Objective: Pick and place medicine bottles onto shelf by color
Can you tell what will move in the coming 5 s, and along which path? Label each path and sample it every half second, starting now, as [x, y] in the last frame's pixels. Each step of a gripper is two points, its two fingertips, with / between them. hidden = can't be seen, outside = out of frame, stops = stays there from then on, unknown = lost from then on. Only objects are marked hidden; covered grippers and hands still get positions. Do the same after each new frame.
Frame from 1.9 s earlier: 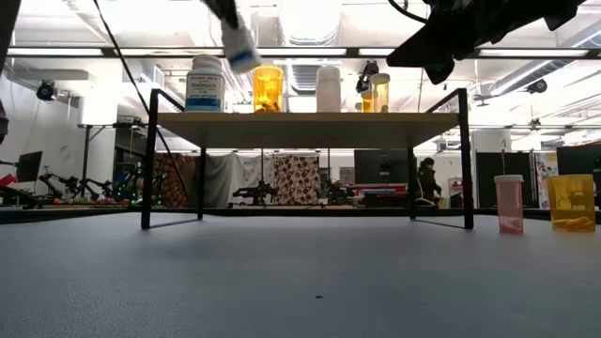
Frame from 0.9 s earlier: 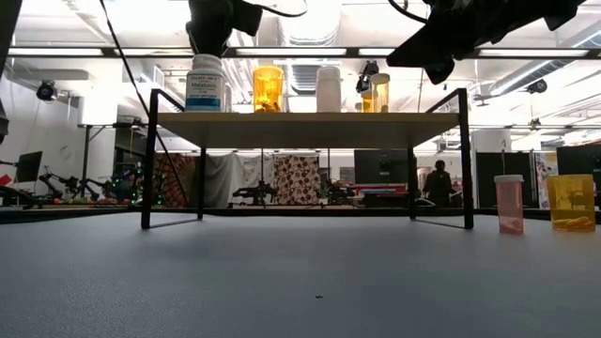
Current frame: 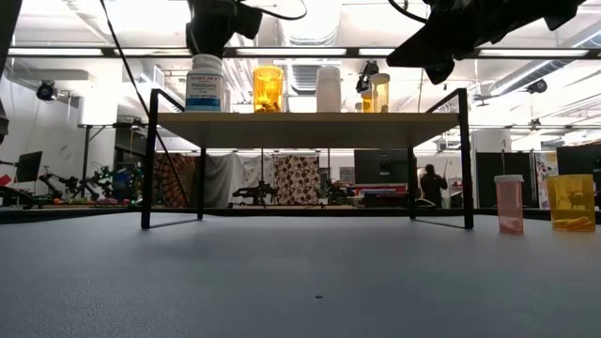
robot's left gripper: [210, 88]/[213, 84] [208, 83]/[209, 77] [235, 18]/[236, 0] outside outside outside outside outside outside outside outside
robot's right gripper: [387, 60]/[387, 60] [387, 60]/[387, 60] [388, 54]/[388, 54] [414, 17]/[414, 17] [491, 25]/[491, 25] [523, 117]/[523, 117] [524, 154]/[524, 154] [539, 151]/[539, 151] [519, 134]/[515, 135] [520, 152]/[509, 155] [509, 169]/[503, 171]

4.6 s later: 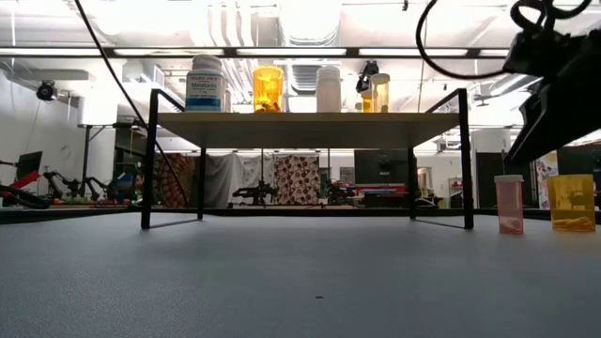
pink pill bottle: [510, 205] [510, 204] [509, 204] [492, 157] [463, 79] [434, 1] [429, 35] [424, 68] [419, 93] stops
robot's right gripper: [519, 160]/[510, 162] [509, 174]/[504, 175] [509, 192]/[504, 190] [508, 183]/[505, 183] [505, 89]/[492, 100] outside outside/[398, 1] [405, 54]/[409, 58] [412, 84]/[416, 87] stops

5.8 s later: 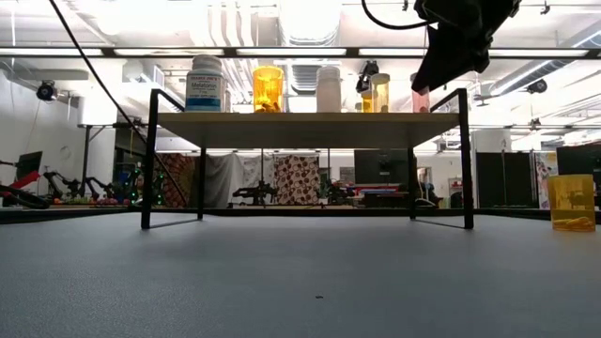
robot's left gripper: outside outside outside outside outside [347, 69]/[347, 69] [335, 82]/[335, 82] [335, 66]/[335, 66] outside outside outside
robot's right gripper: [414, 90]/[418, 93] [412, 89]/[417, 92] [407, 80]/[415, 86] [409, 48]/[413, 58] [440, 59]/[440, 62] [440, 81]/[440, 81] [436, 79]/[436, 79] [434, 82]/[434, 82] [424, 83]/[424, 83] [426, 85]/[426, 85] [444, 64]/[444, 64]

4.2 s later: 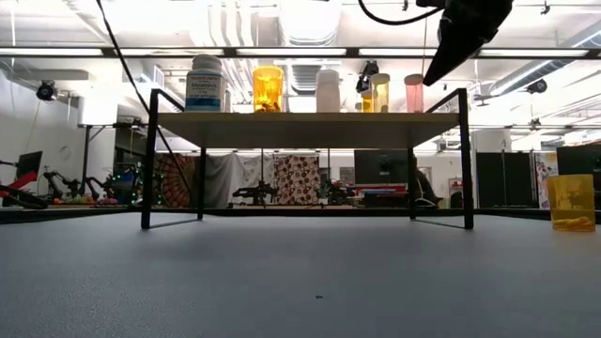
wide amber pill bottle: [572, 203] [572, 203] [572, 203] [572, 203] [572, 203] [572, 203] [572, 201] [569, 190] [520, 98] [479, 34] [423, 2]
robot's right gripper: [424, 84]/[424, 84] [430, 79]/[430, 79] [465, 62]/[465, 62] [527, 97]/[527, 97] [560, 130]/[560, 130] [568, 150]/[568, 153] [567, 179]/[569, 178] [565, 186]/[565, 186] [521, 90]/[521, 90] [480, 15]/[480, 15] outside

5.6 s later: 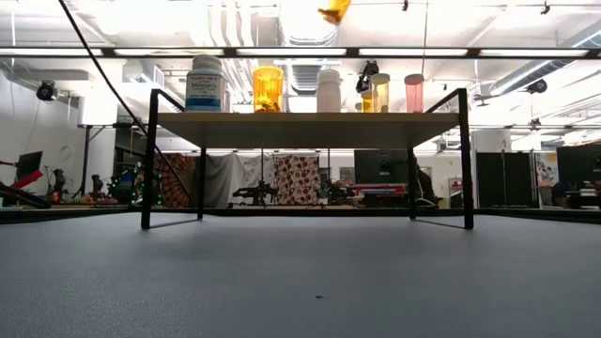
wide amber pill bottle: [337, 6] [316, 60] [303, 97] [299, 98] stops
robot's left gripper: outside outside outside outside outside outside outside [286, 20]/[286, 20] [297, 80]/[297, 80] [291, 87]/[291, 87] [283, 88]/[283, 88]
robot's right gripper: outside [316, 52]/[316, 52] [303, 93]/[303, 93] [299, 92]/[299, 92] [295, 84]/[296, 87] [330, 6]/[329, 10] outside outside outside stops

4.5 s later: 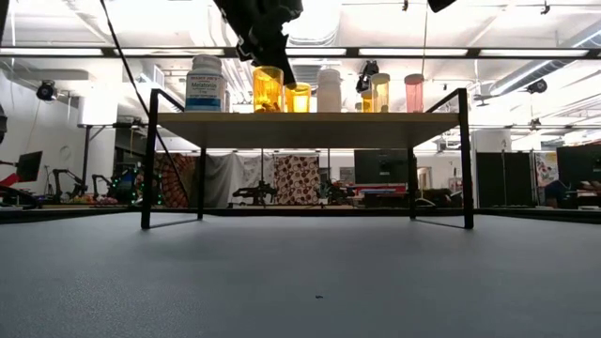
wide amber pill bottle: [298, 100] [295, 100] [293, 100] [292, 100] [292, 101] [299, 101] [302, 102] [303, 102] [309, 101] [317, 102] [317, 102]
robot's left gripper: [291, 87]/[291, 87] [283, 88]/[283, 88] [283, 84]/[283, 84] [281, 89]/[281, 89] [278, 89]/[278, 89] [273, 86]/[273, 86] [301, 68]/[301, 68] [300, 89]/[300, 89] [291, 88]/[291, 88] [294, 36]/[294, 36] outside
robot's right gripper: outside outside outside outside outside outside outside [409, 1]/[409, 1] [409, 1]/[409, 1] outside [322, 8]/[322, 8]

